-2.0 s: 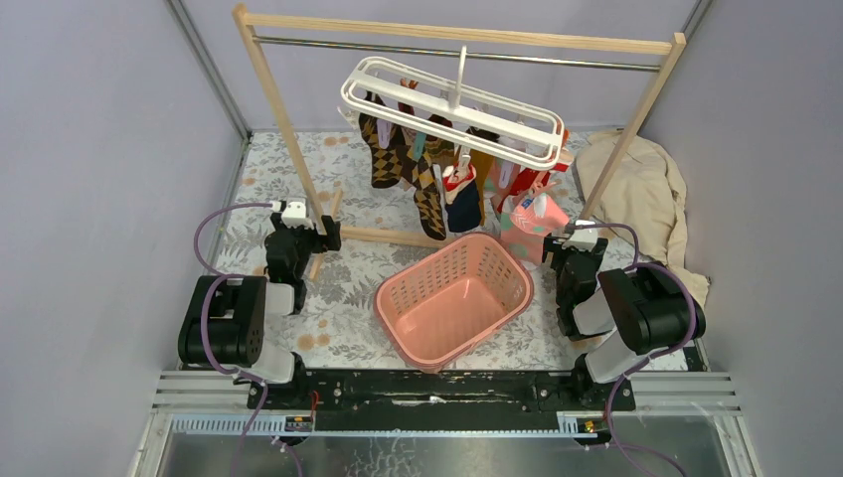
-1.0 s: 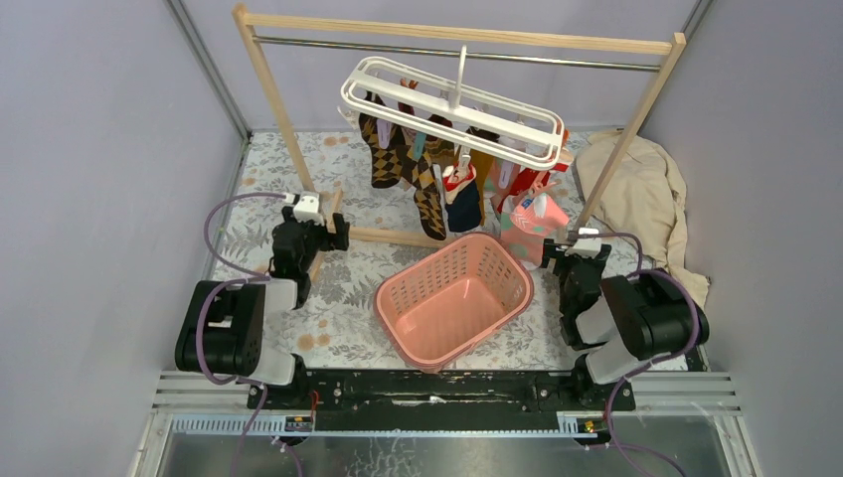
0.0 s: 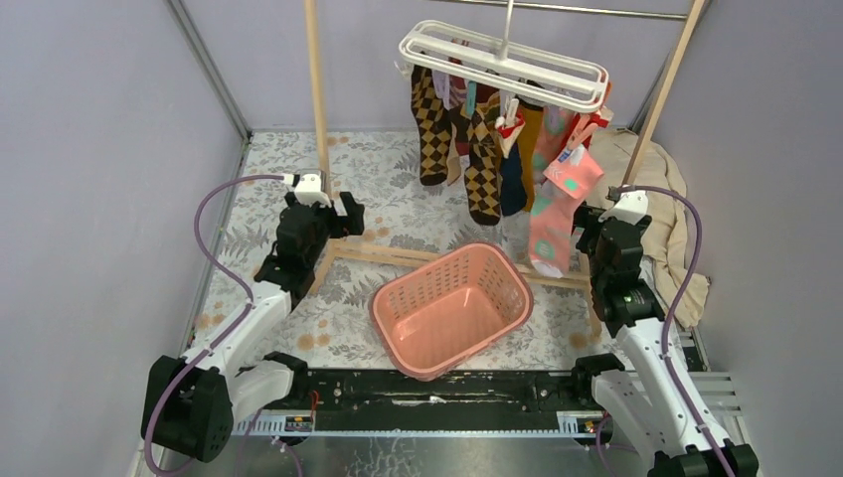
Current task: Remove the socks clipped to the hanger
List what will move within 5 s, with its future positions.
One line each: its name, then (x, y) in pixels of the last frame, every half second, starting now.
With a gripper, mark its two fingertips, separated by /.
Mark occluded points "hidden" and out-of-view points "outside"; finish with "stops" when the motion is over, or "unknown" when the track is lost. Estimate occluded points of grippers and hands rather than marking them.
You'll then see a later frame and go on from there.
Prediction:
wooden clothes rack: (493, 132) (485, 146) (482, 142) (495, 140) (510, 140) (507, 142) (492, 148) (482, 151) (478, 149) (472, 146) (461, 130)
white clip hanger: (503, 66) (500, 66) (518, 54) (540, 61) (562, 73) (556, 75) (531, 90) (516, 99) (510, 102) (505, 103) (503, 90)
pink laundry basket: (450, 310) (453, 327) stops
pink sock with green dots: (561, 211) (538, 175) (564, 133) (595, 109) (622, 89) (619, 106) (582, 169) (557, 211) (544, 231) (533, 238) (542, 233)
brown argyle sock: (431, 127) (442, 103) (435, 99) (449, 117) (470, 138) (462, 133) (427, 119) (419, 112) (439, 112) (457, 115) (446, 128)
long brown argyle sock: (483, 161) (467, 137) (503, 120) (535, 131) (561, 146) (538, 154) (490, 157) (464, 158) (460, 156) (458, 159) (465, 167)
navy Santa sock: (511, 167) (492, 149) (533, 112) (571, 107) (603, 108) (580, 120) (535, 147) (507, 164) (495, 169) (485, 174) (485, 181)
robot's left gripper: (329, 203)/(365, 203) (333, 213)/(367, 212) (340, 229)/(375, 226) (346, 237)/(380, 235) (353, 231)/(387, 229) (358, 239)/(389, 233) (353, 249)/(382, 239) (340, 255)/(369, 244) (332, 257)/(363, 247) (328, 244)/(358, 233) (327, 230)/(357, 220)
robot's right gripper: (570, 215)/(611, 225) (570, 230)/(609, 242) (579, 233)/(617, 249) (578, 250)/(616, 266) (588, 258)/(623, 280) (618, 283)/(624, 286) (610, 275)/(619, 279) (592, 262)/(602, 267) (582, 249)/(591, 254) (573, 232)/(583, 237) (568, 215)/(577, 220)

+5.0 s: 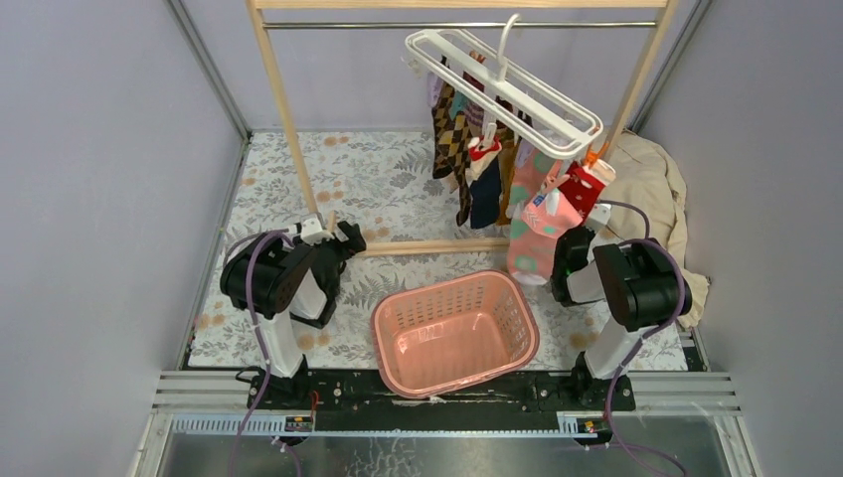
wooden clothes rack: (461, 132) (457, 115) (454, 97) (445, 97) (443, 101) (443, 106) (456, 109) (476, 111) (465, 117) (457, 123) (461, 132)
white clip hanger: (503, 92) (500, 65) (497, 38) (484, 45) (480, 45) (479, 43) (493, 59) (532, 69) (515, 73) (507, 78) (525, 85)
pink sock with green dots: (541, 236) (545, 194) (549, 152) (545, 148) (542, 152) (539, 157) (555, 175) (584, 186) (568, 192) (560, 194) (572, 189)
brown argyle sock: (447, 129) (433, 108) (420, 87) (406, 103) (403, 101) (404, 92) (416, 99) (439, 119) (416, 118) (409, 124) (439, 146)
long brown argyle sock: (465, 169) (467, 140) (469, 112) (466, 130) (461, 134) (456, 132) (462, 139) (499, 166) (476, 174) (467, 177) (496, 164)
navy Santa sock: (485, 183) (491, 151) (498, 119) (497, 128) (492, 133) (488, 135) (494, 145) (537, 165) (517, 171) (509, 174) (530, 169)
robot's left gripper: (327, 232)/(357, 222) (323, 195)/(353, 185) (331, 173)/(358, 163) (328, 175)/(350, 164) (325, 182)/(342, 172) (324, 191)/(341, 179) (325, 194)/(343, 183) (326, 189)/(345, 181) (330, 194)/(348, 185) (331, 198)/(350, 189) (330, 197)/(350, 192)
robot's right gripper: (568, 217)/(578, 222) (559, 193)/(568, 197) (556, 172)/(564, 176) (544, 170)/(558, 175) (538, 168)/(558, 176) (531, 173)/(560, 186) (536, 179)/(561, 195) (543, 180)/(562, 197) (543, 193)/(570, 211) (550, 204)/(580, 223) (550, 208)/(581, 226)

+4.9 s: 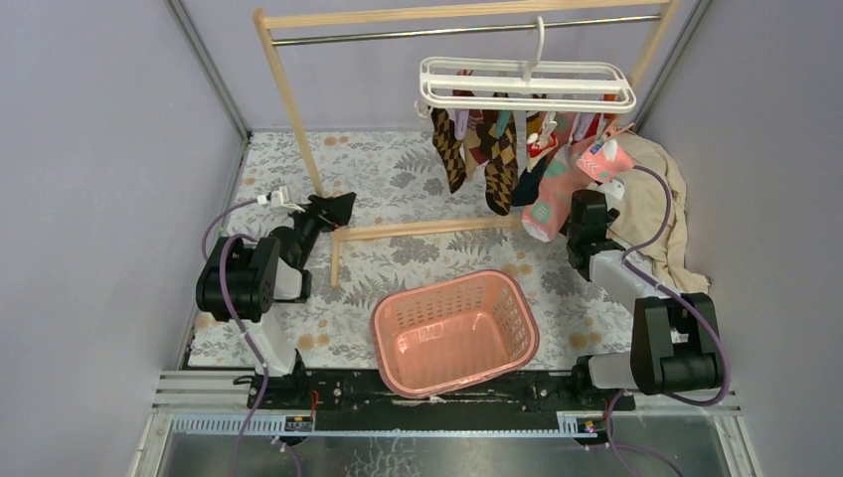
pink sock with green dots: (573, 186) (568, 202) (570, 209) (572, 215) (579, 198) (586, 181) stops
brown argyle sock: (448, 149) (405, 137) (414, 132) (423, 129) (425, 130) (427, 130) (427, 134) (427, 139) stops
long brown argyle sock: (499, 163) (482, 167) (483, 166) (484, 164) (483, 162) (482, 161) (483, 164) (483, 167) (487, 167) (485, 169) (494, 169)
navy Santa sock: (533, 169) (519, 170) (520, 170) (519, 170) (518, 169) (516, 169) (520, 168) (525, 166) (522, 169) (522, 170) (530, 169)
robot's left gripper: (331, 194)/(351, 189) (320, 196)/(346, 190) (308, 201)/(340, 194) (303, 212)/(335, 205) (313, 220)/(345, 219) (323, 216)/(354, 222) (341, 209)/(365, 224) (337, 214)/(361, 221) (321, 223)/(348, 224) (318, 224)/(345, 220) (328, 223)/(349, 218)
robot's right gripper: (551, 206)/(581, 224) (551, 220)/(582, 238) (555, 227)/(587, 245) (568, 244)/(598, 268) (595, 252)/(622, 283) (587, 255)/(615, 284) (569, 231)/(600, 249) (553, 238)/(586, 249) (546, 234)/(579, 242) (549, 243)/(564, 248) (545, 242)/(573, 252)

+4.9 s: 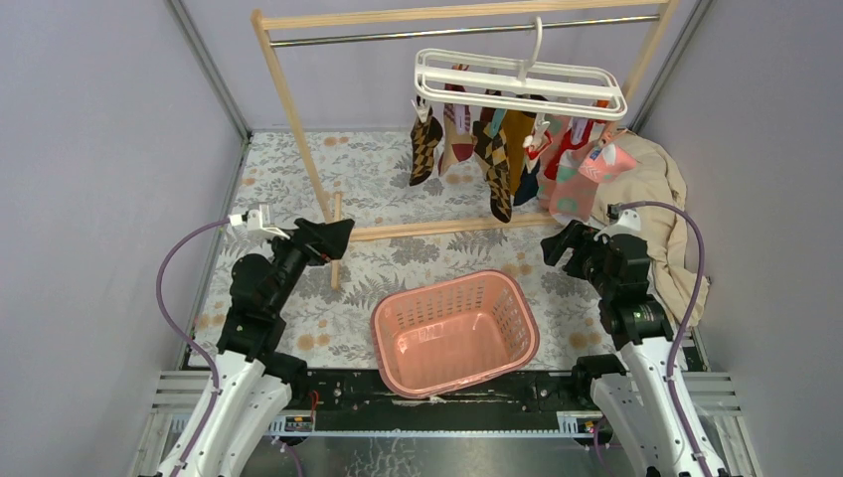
wooden clothes rack: (461, 133) (461, 133) (461, 133) (461, 125) (461, 117) (459, 108) (454, 97) stops
white clip hanger: (520, 84) (520, 84) (519, 84) (518, 78) (517, 71) (514, 60) (508, 43) stops
pink sock with green dots: (589, 181) (591, 186) (589, 184) (585, 175) (582, 165) (577, 152) (572, 137) (572, 141) (574, 150) stops
brown argyle sock: (424, 144) (431, 144) (427, 141) (427, 136) (428, 131) (427, 121) (423, 100) stops
long brown argyle sock: (495, 169) (485, 174) (491, 165) (488, 161) (485, 157) (484, 146) (485, 124) stops
navy Santa sock: (531, 169) (528, 169) (526, 170) (525, 163) (525, 155) (522, 144) (517, 126) stops
robot's left gripper: (328, 223)/(353, 219) (327, 240)/(334, 236) (333, 253)/(340, 249) (339, 241)/(346, 236) (339, 224)/(346, 219) (345, 205)/(351, 200) (344, 194)/(351, 188) (339, 204)/(351, 194) (337, 208)/(362, 192) (366, 248)/(392, 247) (367, 284)/(391, 284)
robot's right gripper: (543, 241)/(573, 251) (553, 249)/(570, 258) (556, 249)/(567, 257) (557, 235)/(567, 244) (545, 224)/(554, 233) (535, 204)/(543, 213) (526, 187)/(535, 197) (525, 193)/(541, 211) (531, 213)/(553, 235) (540, 233)/(563, 247) (530, 265)/(556, 273)

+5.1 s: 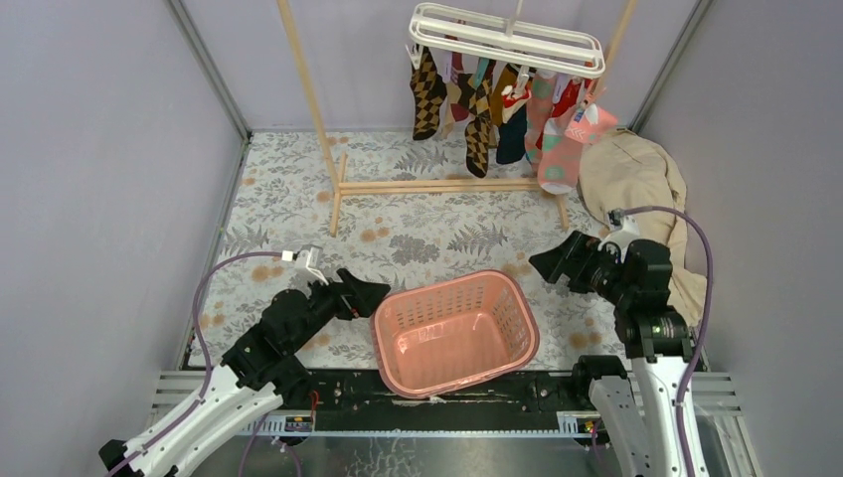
pink laundry basket: (454, 333) (454, 333) (454, 333) (452, 337) (428, 322) (424, 281) (424, 270) stops
robot's left gripper: (365, 287)/(389, 287) (361, 283)/(387, 281) (357, 277)/(385, 274) (354, 284)/(382, 281) (350, 278)/(380, 275) (353, 274)/(384, 270) (359, 267)/(390, 264) (365, 257)/(398, 255) (362, 242)/(395, 241) (359, 238)/(395, 236) (361, 235)/(396, 235)
robot's right gripper: (531, 258)/(557, 265) (500, 232)/(528, 233) (454, 279)/(486, 261) (449, 292)/(477, 266) (449, 293)/(473, 271) (457, 266)/(474, 256) (481, 248)/(523, 236) (529, 237)/(570, 241) (537, 199)/(571, 209) (547, 191)/(577, 205) (567, 173)/(586, 190)

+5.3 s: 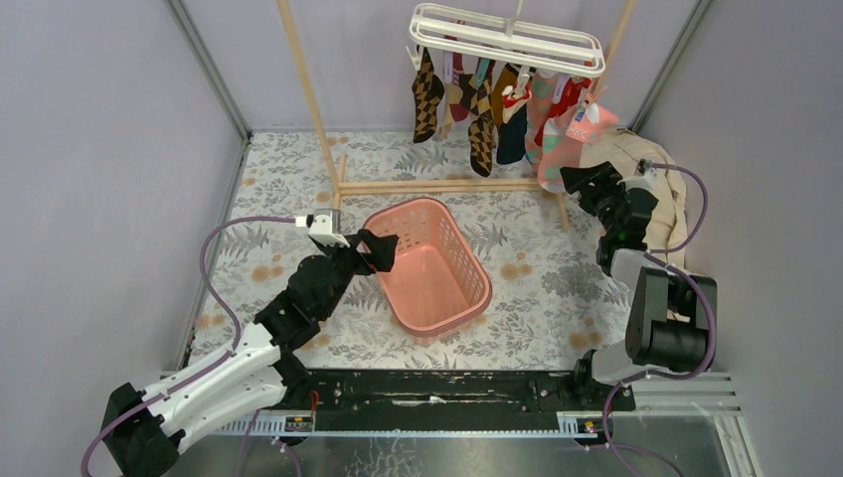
pink sock with green dots: (573, 148) (574, 148) (572, 148) (574, 144) (574, 141) (572, 143) (568, 149) (559, 161) (550, 173) (524, 188) (508, 196)
brown argyle sock: (427, 96) (426, 95) (427, 99) (423, 104) (422, 102) (425, 96) (427, 92) (427, 91) (427, 90) (442, 78) (452, 71)
long brown argyle sock: (479, 124) (479, 124) (481, 125) (481, 124) (479, 123) (477, 123) (476, 122) (477, 122) (478, 121) (467, 113) (461, 108)
navy Santa sock: (512, 125) (514, 125) (514, 125) (515, 124) (510, 123) (509, 124) (508, 125) (508, 125) (508, 125) (492, 123) (481, 121)
robot's left gripper: (363, 235)/(397, 236) (362, 235)/(396, 236) (362, 237)/(396, 237) (356, 239)/(390, 238) (357, 240)/(391, 239) (358, 243)/(391, 242) (360, 244)/(393, 244) (367, 245)/(399, 247) (392, 242)/(421, 249) (423, 238)/(448, 251) (435, 231)/(459, 245)
robot's right gripper: (564, 168)/(580, 184) (566, 152)/(581, 166) (578, 111)/(602, 119) (580, 125)/(598, 136) (573, 166)/(595, 184) (563, 164)/(583, 180) (563, 158)/(566, 159) (553, 181)/(553, 181) (536, 206)/(536, 206) (502, 229)/(502, 229) (475, 226)/(475, 226)

